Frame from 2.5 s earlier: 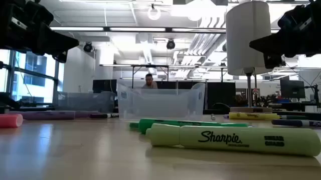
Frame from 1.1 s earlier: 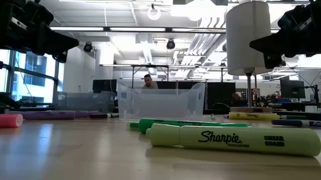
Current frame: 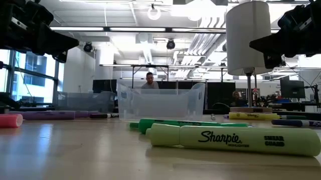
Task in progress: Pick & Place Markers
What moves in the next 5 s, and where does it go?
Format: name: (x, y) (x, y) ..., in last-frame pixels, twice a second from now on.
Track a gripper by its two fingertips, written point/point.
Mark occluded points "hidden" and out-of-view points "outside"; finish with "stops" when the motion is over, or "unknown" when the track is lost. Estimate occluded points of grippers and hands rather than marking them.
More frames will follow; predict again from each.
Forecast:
robot's right gripper: (251, 44)/(251, 44) (251, 44)/(251, 44) (251, 44)/(251, 44) (251, 44)/(251, 44) (251, 44)/(251, 44) (252, 28)/(252, 28) (236, 24)/(236, 25) (234, 45)/(234, 45) (262, 76)/(262, 76) (253, 115)/(253, 115) (262, 117)/(244, 114)

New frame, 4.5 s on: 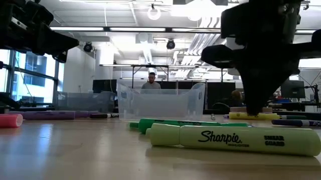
blue marker: (252, 128) (253, 128) (255, 128) (256, 128) (226, 70) (195, 30) (160, 60) (162, 86) hidden hidden hidden
robot's left gripper: (78, 44)/(78, 44) (78, 44)/(78, 44) (78, 44)/(78, 44) (78, 44)/(78, 44) (78, 44)/(78, 44) (78, 44)/(78, 44) (78, 44)/(78, 44) (78, 44)/(78, 44) (78, 43)/(78, 43) (83, 44)/(83, 44) (97, 56)/(97, 56)
robot's right gripper: (253, 115)/(253, 115) (262, 117)/(244, 114) (263, 138)/(239, 132) (266, 151)/(261, 150) (259, 87)/(256, 88) (193, 23)/(193, 23) (155, 55)/(155, 55) (162, 85)/(163, 84) (179, 52)/(180, 52) (231, 43)/(231, 43) (260, 65)/(260, 65)

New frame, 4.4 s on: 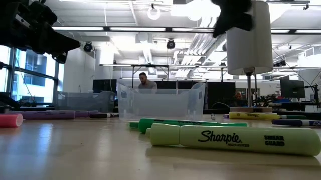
thin pink highlighter: hidden hidden hidden hidden hidden hidden (2, 122) (3, 118) (33, 36) (117, 59) (154, 97)
thick pink highlighter: (9, 120) (9, 120) (9, 120) (9, 120) (9, 120) (9, 120) (18, 118) (29, 116) (21, 116) stops
thick purple highlighter: (44, 116) (44, 116) (44, 116) (44, 116) (44, 116) (44, 116) (47, 115) (52, 114) stops
robot's left gripper: (80, 44)/(80, 44) (101, 53)/(101, 53) (57, 39)/(57, 39) outside outside outside outside outside outside (114, 58)/(114, 57) (140, 86)/(140, 84)
robot's right gripper: (216, 38)/(216, 38) (257, 63)/(257, 63) (266, 68)/(266, 68) (257, 65)/(257, 65) (253, 62)/(253, 62) (250, 61)/(250, 61) (243, 57)/(243, 57) (245, 58)/(245, 58) (247, 58)/(247, 58) (244, 55)/(244, 55) (244, 55)/(244, 55)

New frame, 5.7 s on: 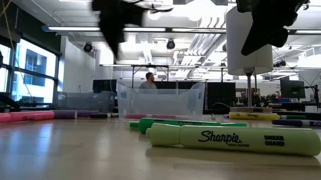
dark blue Expo marker: (302, 123) (302, 123) (302, 123) (302, 123) (300, 122) (300, 113) (271, 87) (200, 37) hidden hidden hidden
robot's left gripper: (112, 59)/(112, 59) (86, 45)/(86, 45) (73, 56)/(73, 56) (76, 54)/(76, 54) (81, 48)/(81, 48) (83, 49)/(83, 49) (90, 46)/(89, 45) (92, 51)/(92, 41) (96, 42)/(95, 32) (80, 45)/(77, 36) outside
robot's right gripper: (244, 54)/(244, 54) (239, 50)/(239, 50) (278, 72)/(278, 72) (295, 85)/(291, 86) outside outside (279, 81)/(278, 81) (199, 30)/(199, 30) (167, 81)/(166, 80) (176, 71)/(176, 71) (219, 54)/(219, 54)

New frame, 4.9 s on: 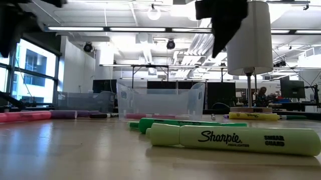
thick mauve highlighter: hidden hidden hidden hidden hidden (53, 1) (101, 29) (127, 57) (108, 75) (94, 89) hidden
robot's left gripper: outside outside outside outside outside outside (105, 43)/(103, 42) (121, 62)/(119, 62) (95, 80)/(95, 79) (85, 91)/(85, 91) (93, 82)/(95, 81)
robot's right gripper: (214, 57)/(214, 58) (229, 39)/(230, 40) (261, 10)/(262, 13) outside (293, 64)/(293, 64) (285, 76)/(285, 76) (273, 71)/(273, 71) (260, 69)/(260, 69) (246, 60)/(246, 60) stops

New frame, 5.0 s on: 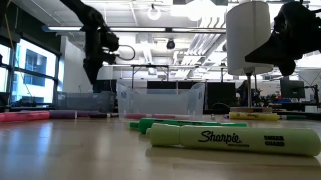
thin purple-capped marker: (220, 117) (220, 117) (220, 117) (220, 117) (220, 117) (220, 117) (220, 117) (220, 117) (212, 96) (191, 46) (160, 50)
robot's left gripper: (93, 82)/(95, 81) (115, 63)/(118, 59) (129, 46)/(130, 44) (112, 66)/(112, 66) (81, 69)/(81, 69) (87, 64)/(87, 64) (85, 62)/(85, 62) (86, 62)/(86, 62) (86, 62)/(86, 62) (89, 64)/(89, 64) (95, 62)/(94, 61)
robot's right gripper: (245, 58)/(245, 58) (245, 58)/(245, 58) (247, 58)/(247, 58) (246, 55)/(246, 55) (218, 44)/(218, 44) (213, 87)/(214, 87) (209, 109)/(219, 109) (216, 122)/(220, 122) (220, 111)/(222, 111) (182, 39)/(183, 40) (150, 58)/(151, 58)

